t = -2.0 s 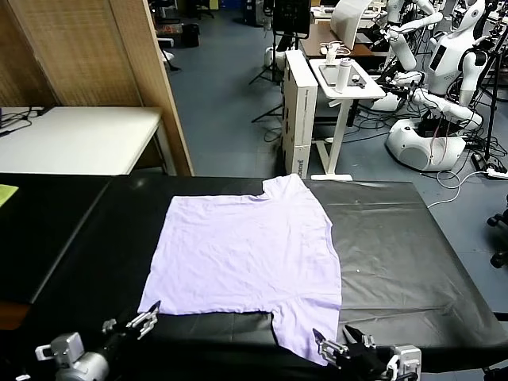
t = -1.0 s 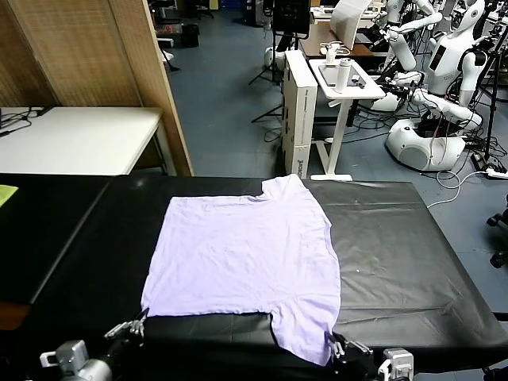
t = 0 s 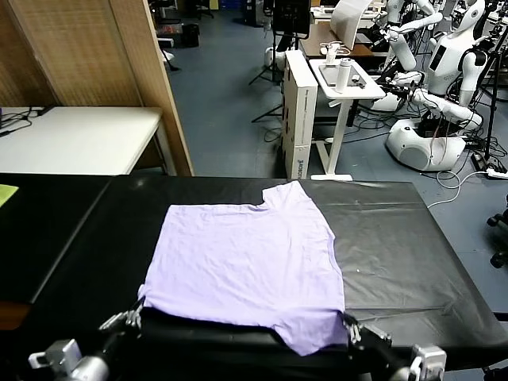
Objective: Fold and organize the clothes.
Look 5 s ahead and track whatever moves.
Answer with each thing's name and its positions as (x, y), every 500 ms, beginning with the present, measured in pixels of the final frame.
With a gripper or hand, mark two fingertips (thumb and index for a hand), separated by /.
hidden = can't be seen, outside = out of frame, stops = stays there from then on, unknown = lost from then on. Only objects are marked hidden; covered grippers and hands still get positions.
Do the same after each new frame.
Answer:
lavender T-shirt: (252, 264) (250, 255) (248, 245) (247, 240) (247, 241) (247, 241) (247, 241) (246, 253) (243, 265) (242, 271) (242, 271)
robot's left gripper: (147, 291)/(150, 291) (159, 256)/(162, 256) (158, 250)/(161, 250) (148, 250)/(166, 248) (137, 257)/(168, 253) (135, 268)/(165, 264) (147, 269)/(153, 268) (141, 281)/(145, 280) (127, 303)/(141, 301) (114, 297)/(150, 294) (134, 258)/(164, 253)
robot's right gripper: (339, 279)/(336, 279) (331, 250)/(329, 250) (321, 244)/(318, 244) (331, 240)/(311, 241) (351, 262)/(321, 269) (343, 278)/(317, 284) (331, 285)/(329, 286) (340, 301)/(337, 301) (355, 312)/(328, 319) (361, 273)/(328, 280) (349, 218)/(322, 223)

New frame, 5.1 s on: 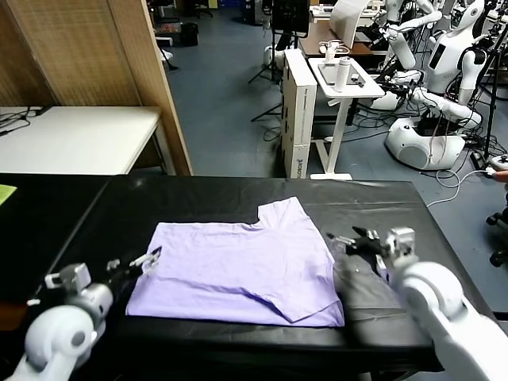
lavender T-shirt: (242, 271) (242, 271) (242, 271) (242, 271) (242, 270) (243, 269) (243, 267) (243, 266) (241, 273) (239, 281) (237, 286)
human hand: (493, 175)/(504, 183) (475, 172)/(483, 182) (474, 174)/(483, 183) (475, 175)/(483, 184) (477, 176)/(485, 184) (482, 172)/(492, 181) (486, 170)/(495, 179) outside outside outside (501, 207)/(505, 213)
robot's left gripper: (136, 249)/(164, 244) (139, 225)/(164, 220) (144, 225)/(169, 220) (152, 225)/(174, 222) (163, 225)/(171, 223) (166, 225)/(168, 224) (161, 218)/(163, 218) (160, 222)/(162, 222) (152, 242)/(154, 242) (147, 264)/(149, 264) (142, 268)/(145, 268)
robot's right gripper: (346, 214)/(319, 218) (327, 199)/(302, 203) (320, 204)/(296, 208) (314, 208)/(291, 212) (304, 211)/(299, 212) (302, 202)/(300, 202) (310, 197)/(308, 197) (318, 207)/(316, 207) (326, 245)/(324, 246) (323, 267)/(320, 268) (322, 276)/(319, 276)

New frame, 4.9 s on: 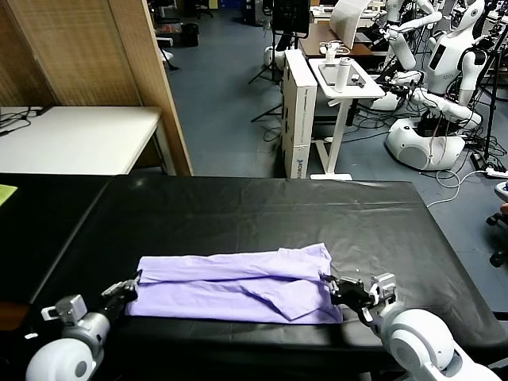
lavender T-shirt: (237, 286) (236, 287) (234, 289) (234, 289) (234, 289) (235, 288) (238, 284) (242, 275) stops
human hand: (501, 207)/(505, 213) (502, 208)/(506, 214) (500, 206)/(505, 212) (500, 198)/(504, 204) (497, 194)/(503, 201) (496, 198)/(503, 204) (494, 193)/(503, 201) (490, 184)/(503, 194) (489, 192)/(496, 204) (486, 196)/(494, 208) (494, 199)/(500, 210)
robot's left gripper: (142, 269)/(145, 268) (142, 271)/(145, 270) (140, 271)/(145, 270) (117, 267)/(147, 260) (130, 256)/(158, 250) (140, 260)/(158, 256) (154, 254)/(157, 254) (147, 238)/(165, 235) (144, 257)/(167, 251) (143, 261)/(165, 255) (153, 265)/(174, 259)
robot's right gripper: (322, 274)/(319, 274) (320, 279)/(318, 280) (322, 289)/(315, 291) (343, 262)/(314, 270) (344, 246)/(317, 250) (324, 252)/(316, 254) (326, 246)/(323, 246) (340, 237)/(315, 240) (357, 233)/(327, 239) (358, 239)/(328, 245) (358, 240)/(328, 246)

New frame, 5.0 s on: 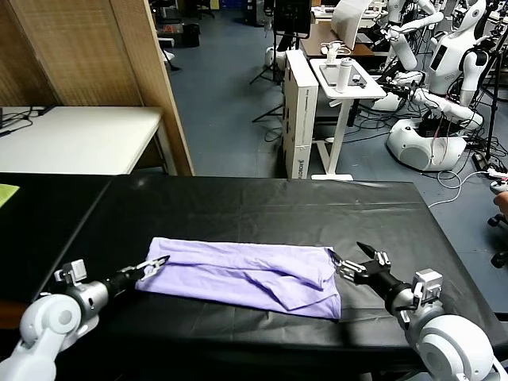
lavender T-shirt: (242, 275) (242, 276) (196, 267) (194, 268) (210, 268) (219, 268) stops
human hand: (494, 199)/(501, 210) (492, 198)/(502, 207) (489, 184)/(500, 195) outside outside outside outside outside outside outside outside
robot's left gripper: (153, 265)/(174, 259) (164, 264)/(167, 264) (123, 249)/(127, 249) (120, 251)/(124, 251) (189, 250)/(192, 249) (228, 253)/(231, 252) (238, 255)/(241, 254) (234, 257)/(258, 254) (193, 241)/(220, 235) (170, 250)/(198, 244) (163, 250)/(192, 244)
robot's right gripper: (358, 240)/(327, 246) (355, 241)/(325, 247) (354, 240)/(323, 246) (355, 244)/(324, 249) (365, 257)/(333, 261) (365, 262)/(333, 266) (365, 265)/(333, 268) (350, 266)/(320, 272) (302, 252)/(274, 263) (277, 240)/(255, 246) (272, 241)/(264, 243)

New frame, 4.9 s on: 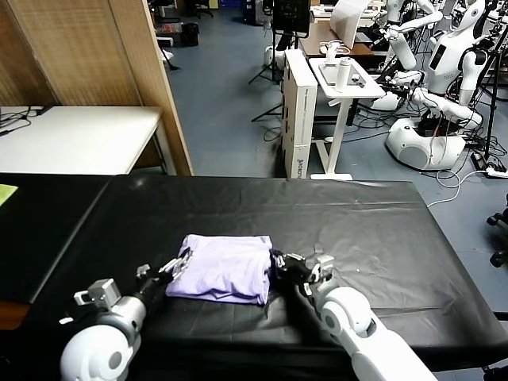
lavender T-shirt: (221, 269) (221, 269) (221, 269) (219, 268) (195, 264) (138, 250) (123, 242) (173, 260) (190, 263) (202, 262) (217, 259)
robot's left gripper: (165, 253)/(194, 247) (162, 241)/(188, 237) (173, 256)/(194, 248) (185, 257)/(195, 253) (171, 249)/(174, 249) (105, 224)/(109, 224) (120, 216)/(124, 217) (216, 251)/(220, 252) (208, 239)/(239, 241) (184, 230)/(217, 232) (175, 232)/(207, 234)
robot's right gripper: (271, 246)/(268, 246) (292, 232)/(267, 238) (314, 231)/(286, 236) (316, 235)/(288, 241) (316, 238)/(289, 243) (312, 239)/(285, 243) (313, 243)/(286, 246) (309, 248)/(282, 250) (279, 254)/(254, 253) (238, 266)/(220, 266) (259, 250)/(257, 250)

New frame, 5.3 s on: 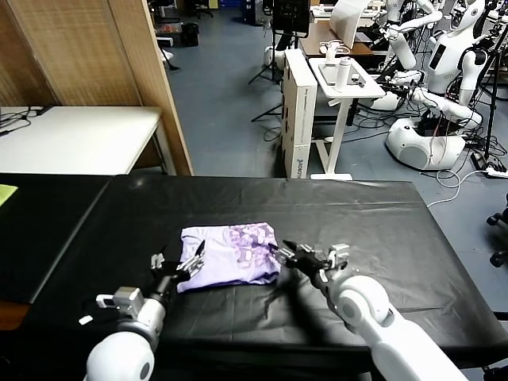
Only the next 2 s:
robot's left gripper: (176, 238)/(207, 239) (174, 245)/(206, 245) (164, 243)/(196, 242) (160, 255)/(193, 255) (153, 296)/(188, 297)
robot's right gripper: (280, 241)/(267, 243) (298, 228)/(271, 238) (303, 228)/(276, 240) (358, 246)/(325, 252) (382, 300)/(344, 305)

